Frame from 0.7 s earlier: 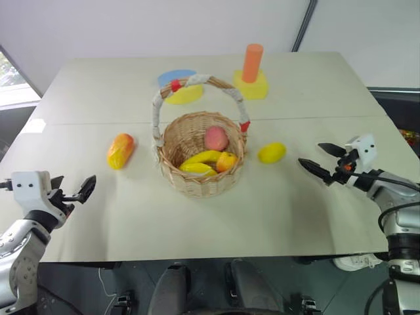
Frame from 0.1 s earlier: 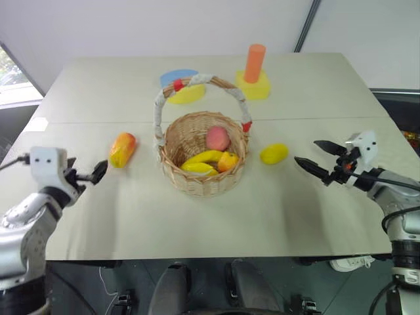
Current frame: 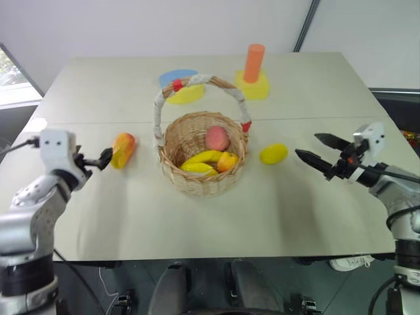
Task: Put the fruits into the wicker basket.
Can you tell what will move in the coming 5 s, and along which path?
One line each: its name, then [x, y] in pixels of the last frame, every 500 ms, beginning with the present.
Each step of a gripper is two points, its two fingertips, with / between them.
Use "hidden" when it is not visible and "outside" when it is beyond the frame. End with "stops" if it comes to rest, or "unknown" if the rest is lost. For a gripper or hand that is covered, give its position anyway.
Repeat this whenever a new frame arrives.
red and yellow mango: [121, 151] [121, 151] [125, 153] [141, 164] [174, 150] [191, 144] [195, 142] [194, 142] [194, 142] [193, 141] [193, 137]
yellow lemon: [272, 153] [272, 153] [272, 153] [272, 153] [272, 153] [272, 153] [272, 153] [268, 152] [241, 150] [204, 150] [202, 147]
left gripper: [81, 145]/[112, 148] [99, 144]/[123, 147] [118, 144]/[136, 150] [134, 151]/[154, 164] [167, 142]/[186, 161] [185, 145]/[202, 172] [180, 152]/[198, 180] [165, 150]/[184, 176] [155, 144]/[176, 168] [160, 143]/[181, 169] [163, 146]/[185, 170]
right gripper: [314, 135]/[295, 150] [282, 139]/[268, 166] [257, 141]/[249, 177] [264, 131]/[254, 164] [269, 131]/[258, 161] [273, 135]/[260, 161] [272, 141]/[264, 162] [270, 141]/[262, 163] [247, 133]/[236, 162] [231, 123]/[217, 154] [249, 121]/[237, 136]

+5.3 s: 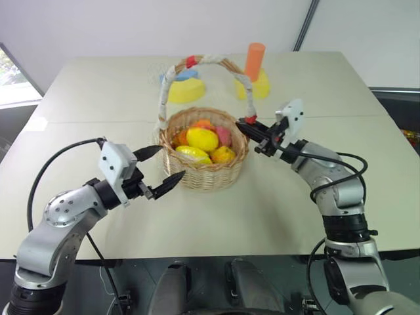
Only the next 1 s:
red and yellow mango: [196, 132] [316, 97] [322, 101]
yellow lemon: [202, 139] [297, 98] [303, 101]
wicker basket: [205, 132] [318, 98] [325, 101]
left gripper: [163, 146]/[186, 171] [170, 141]/[192, 165] [153, 146]/[176, 164]
right gripper: [240, 119]/[235, 123] [355, 94]/[350, 95] [366, 113]/[361, 112]

